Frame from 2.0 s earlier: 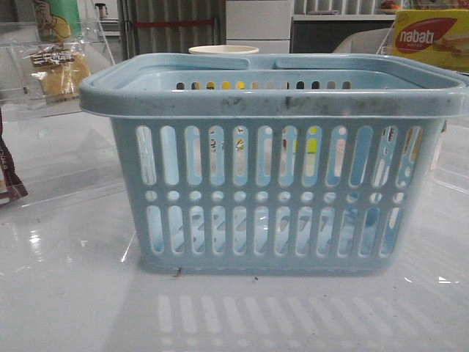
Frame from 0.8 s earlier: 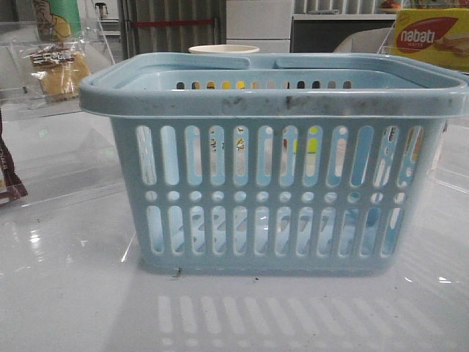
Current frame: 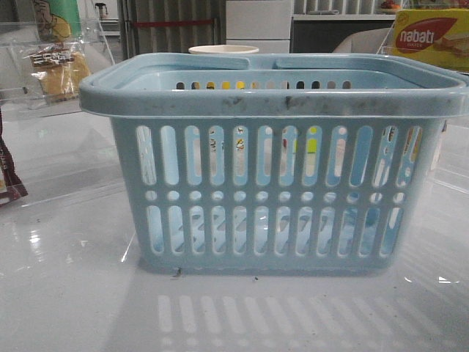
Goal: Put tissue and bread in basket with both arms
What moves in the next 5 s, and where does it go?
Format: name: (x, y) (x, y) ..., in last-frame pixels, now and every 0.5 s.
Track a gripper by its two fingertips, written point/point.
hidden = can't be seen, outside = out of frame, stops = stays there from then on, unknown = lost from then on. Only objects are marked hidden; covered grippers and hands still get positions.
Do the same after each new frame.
black tissue pack: hidden hidden hidden hidden hidden hidden hidden hidden (318, 43) (293, 169) (350, 230)
right gripper: outside outside outside outside outside outside outside outside (311, 38)/(344, 40) (276, 85)/(326, 84) outside

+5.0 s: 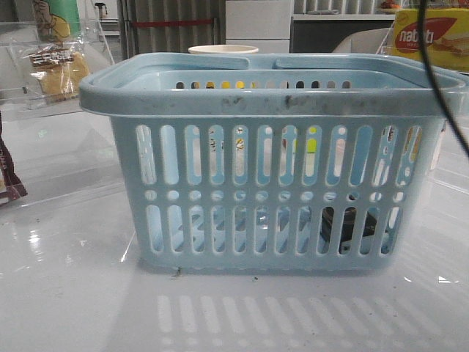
bread in clear wrapper: (58, 73) (58, 73) (58, 73) (58, 73) (58, 73) (58, 73) (58, 73) (57, 70) (54, 53) (74, 17) (161, 44)
left gripper: outside outside outside outside outside outside (4, 55)/(55, 59) (13, 74)/(54, 77) (23, 74)/(42, 77) outside outside

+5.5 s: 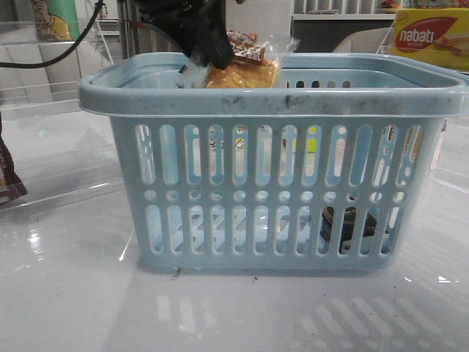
bread in clear wrapper: (240, 67) (225, 175) stops
left gripper: (204, 63)/(223, 67) (184, 48)/(218, 53) outside outside outside outside outside outside outside outside outside

